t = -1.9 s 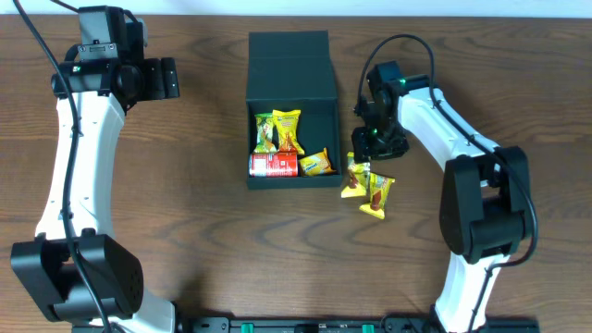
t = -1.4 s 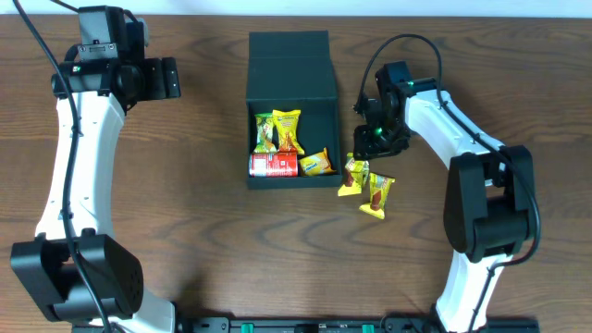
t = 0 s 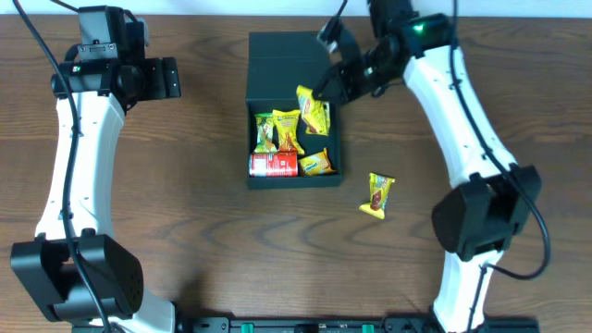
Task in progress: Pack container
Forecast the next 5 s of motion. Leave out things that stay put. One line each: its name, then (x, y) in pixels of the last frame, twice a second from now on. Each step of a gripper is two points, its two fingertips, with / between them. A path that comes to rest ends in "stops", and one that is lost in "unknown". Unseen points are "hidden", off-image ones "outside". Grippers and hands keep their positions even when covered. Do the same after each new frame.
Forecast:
yellow snack packet: (314, 111) (302, 139) (305, 144) (312, 142) (314, 142) (313, 141) (312, 139) (311, 137) stops
robot's right gripper: (311, 100)/(311, 100) (298, 131)/(298, 131) (305, 121)/(305, 121) (302, 110)/(315, 108) (310, 144)/(311, 143) (309, 154)/(322, 147) (310, 145)/(322, 138) (314, 142)/(314, 142) (303, 136)/(303, 136) (299, 139)/(306, 137) (368, 102)/(385, 100)

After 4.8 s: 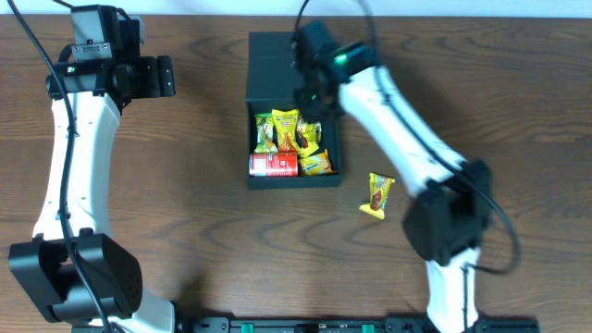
yellow snack packet: (377, 195) (377, 195) (376, 196) (374, 195) (375, 191) (353, 168) (314, 133) (317, 133) (320, 132) stops
robot's left gripper: (120, 76)/(168, 76) (119, 75)/(167, 74) (119, 73)/(167, 72) (121, 73)/(169, 72) (123, 74)/(170, 73) (124, 74)/(172, 74) (125, 75)/(172, 74) (124, 74)/(172, 73) (124, 74)/(172, 73) (124, 73)/(172, 72) (170, 75)/(205, 73)
robot's right gripper: (313, 110)/(328, 106) (380, 154)/(400, 153) (377, 201)/(393, 202) (367, 196)/(380, 199) (376, 196)/(378, 196) (364, 118)/(364, 118) (314, 136)/(314, 136) (323, 136)/(323, 136) (322, 136)/(325, 136) (309, 83)/(319, 84) (393, 35)/(393, 35)

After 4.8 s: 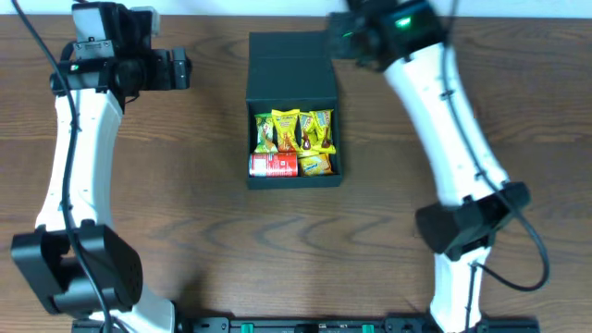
dark green box lid: (290, 66) (290, 66) (290, 66) (290, 66) (290, 66) (291, 62) (292, 51) (292, 48) (293, 69) (293, 104) (294, 138)
robot's left gripper: (148, 65)/(191, 66) (209, 78)/(209, 78) (230, 65)/(231, 64) (236, 85)/(236, 85) (245, 95)/(246, 94) (252, 87)/(252, 86) (256, 78)/(256, 78) (253, 67)/(254, 67) (256, 53)/(257, 52) (260, 61)/(260, 61) (260, 61)/(260, 61)
robot's right gripper: (347, 37)/(358, 38) (376, 50)/(376, 50) (353, 69)/(353, 69) (349, 80)/(349, 80) (333, 93)/(333, 93) (326, 85)/(326, 85) (324, 71)/(324, 71) (332, 60)/(332, 60) (330, 53)/(330, 53) (330, 55)/(330, 55) (321, 56)/(321, 56)

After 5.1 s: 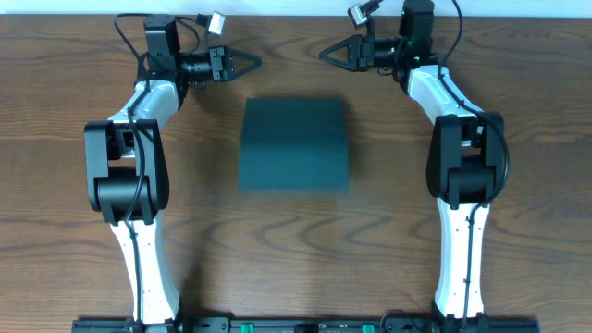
robot's left gripper: (260, 60)/(260, 60) (252, 62)/(252, 62) (243, 52)/(244, 51) (235, 90)/(236, 90) (211, 108)/(212, 109) (199, 137)/(242, 146) (199, 139)/(242, 146) (146, 166)/(201, 179) (147, 207)/(196, 215) (154, 216)/(200, 222) (155, 218)/(201, 224)
robot's right gripper: (321, 55)/(321, 55) (323, 51)/(323, 51) (335, 42)/(335, 42) (354, 79)/(354, 79) (399, 87)/(399, 87) (374, 156)/(418, 151) (374, 161)/(417, 157) stops

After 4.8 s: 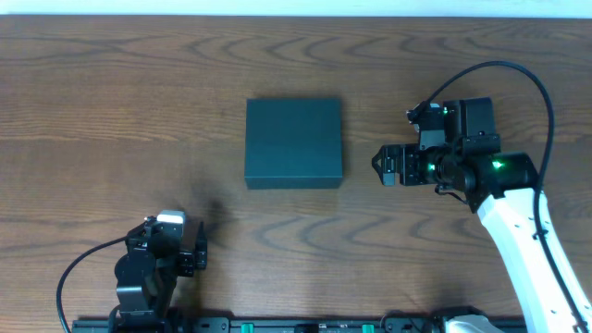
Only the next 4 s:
robot's right gripper: (374, 161)/(417, 158) (374, 161)/(417, 158) (380, 160)/(425, 156) (419, 167)/(475, 160) (405, 211)/(454, 205) stops

